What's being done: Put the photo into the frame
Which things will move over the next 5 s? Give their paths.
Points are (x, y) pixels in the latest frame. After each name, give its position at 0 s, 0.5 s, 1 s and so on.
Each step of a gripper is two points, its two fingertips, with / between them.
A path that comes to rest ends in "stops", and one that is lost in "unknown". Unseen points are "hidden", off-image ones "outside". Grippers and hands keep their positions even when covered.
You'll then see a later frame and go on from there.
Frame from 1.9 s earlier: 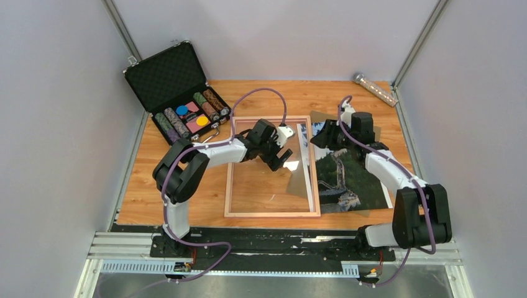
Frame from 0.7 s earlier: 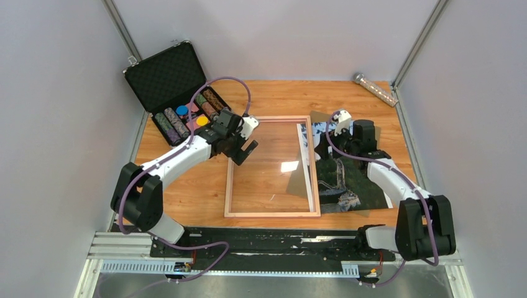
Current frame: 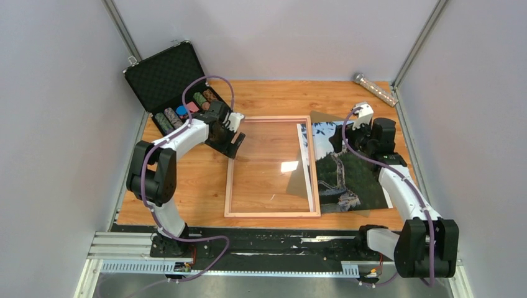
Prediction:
wooden picture frame: (271, 165) (271, 165) (271, 165) (270, 165) (268, 166) (262, 170) (258, 172) stops
Great Wall photo: (342, 165) (342, 165) (342, 165) (342, 165) (342, 165) (342, 165) (342, 165) (342, 165) (340, 164) (341, 158) (348, 151)
brown backing board: (337, 161) (337, 161) (337, 161) (337, 161) (337, 161) (337, 161) (337, 161) (337, 161) (337, 161) (338, 154) (345, 148)
robot's left gripper: (220, 149)/(235, 158) (224, 154)/(235, 158) (227, 158)/(235, 162) (229, 160)/(234, 162) (226, 159)/(231, 160) (221, 159)/(225, 160) (216, 158)/(219, 159) stops
robot's right gripper: (329, 139)/(348, 132) (347, 136)/(367, 133) (348, 136)/(368, 133) (356, 146)/(376, 144) (363, 158)/(384, 156) (362, 162)/(382, 161) (359, 162)/(378, 160) (331, 162)/(347, 153) (306, 173)/(318, 161) (305, 166)/(317, 155) (316, 157)/(328, 149)

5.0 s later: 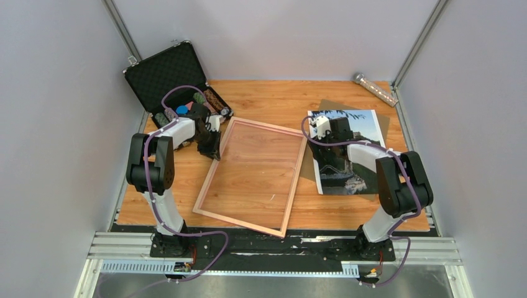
wooden picture frame: (256, 173) (261, 168) (265, 163) stops
robot's left gripper: (216, 158)/(219, 159) (220, 159)/(223, 158) (225, 153)/(228, 152) (218, 146)/(235, 145) (264, 127)/(280, 135) (306, 140)/(321, 146) (316, 149)/(331, 154) (319, 157)/(334, 162) (321, 159)/(336, 164) stops
robot's right gripper: (316, 157)/(329, 149) (320, 159)/(335, 152) (332, 154)/(350, 151) (359, 144)/(378, 146) (375, 148)/(393, 154) (386, 151)/(404, 156) (383, 153)/(400, 158) (381, 154)/(397, 158) (380, 153)/(395, 156) stops

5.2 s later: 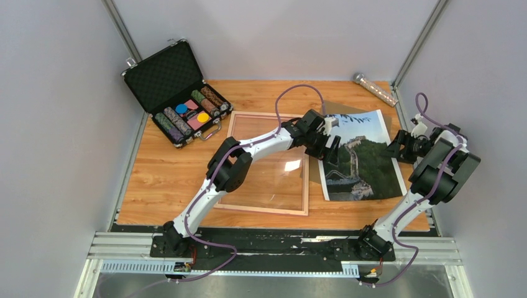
Great Wall photo: (357, 155) (358, 155) (359, 153) (358, 151) (352, 150) (344, 151) (336, 151) (333, 151) stops
robot's left gripper: (323, 160)/(338, 166) (323, 160)/(338, 166) (323, 160)/(338, 166) (323, 160)/(339, 167) (320, 153)/(336, 160) (313, 137)/(330, 142) (304, 125)/(322, 124) (307, 124)/(324, 118) (305, 137)/(322, 128) (308, 141)/(321, 133) (314, 140)/(318, 137)
robot's right gripper: (380, 154)/(390, 158) (378, 157)/(384, 160) (382, 153)/(383, 153) (380, 142)/(380, 142) (366, 140)/(366, 140) (351, 139)/(351, 139) (331, 143)/(331, 143) (318, 145)/(319, 144) (315, 148)/(317, 147) (312, 148)/(314, 148) (310, 150)/(313, 149)

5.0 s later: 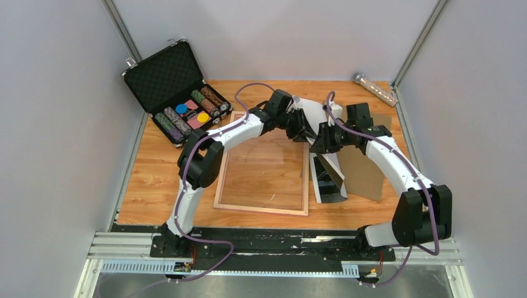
Great Wall photo: (329, 150) (328, 150) (327, 149) (328, 141) (322, 134) (273, 140) (260, 162) (263, 160) stops
robot's left gripper: (314, 141)/(318, 138) (316, 141)/(316, 140) (317, 140)/(317, 140) (328, 132)/(328, 132) (317, 120)/(317, 120) (250, 135)/(250, 135) (237, 152)/(237, 152) (240, 148)/(240, 148) stops
robot's right gripper: (310, 150)/(313, 149) (308, 152)/(316, 150) (314, 144)/(328, 141) (351, 124)/(366, 125) (354, 124)/(369, 125) (351, 133)/(365, 135) (350, 135)/(364, 137) stops

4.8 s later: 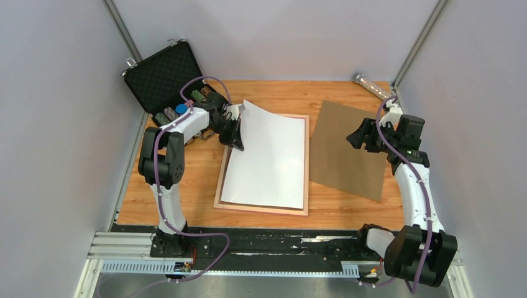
robot's left gripper: (243, 149)/(243, 149) (242, 150)/(243, 151) (240, 149)/(245, 150) (234, 150)/(244, 150) (230, 148)/(241, 150) (229, 141)/(240, 143) (254, 149)/(264, 155) (260, 157)/(270, 164) stops

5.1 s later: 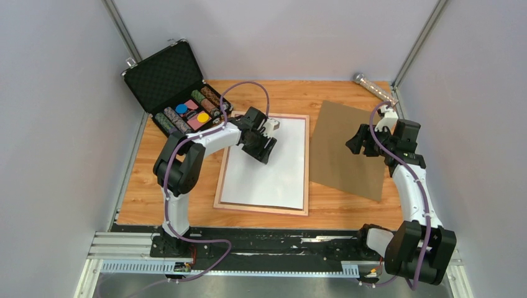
robot's left gripper: (256, 156)/(267, 162) (256, 156)/(266, 163) (255, 155)/(267, 162) (255, 148)/(267, 156) (281, 126)/(295, 137) (312, 145)/(325, 154) (315, 153)/(329, 161) (313, 151)/(328, 161) (308, 150)/(324, 160) (307, 146)/(324, 156) (310, 141)/(326, 151)
robot's right gripper: (347, 143)/(362, 143) (347, 143)/(362, 143) (347, 143)/(362, 143) (361, 146)/(375, 150) (374, 154)/(387, 161) (377, 154)/(390, 162) (377, 153)/(388, 161) (377, 154)/(388, 161) (376, 154)/(388, 162) stops

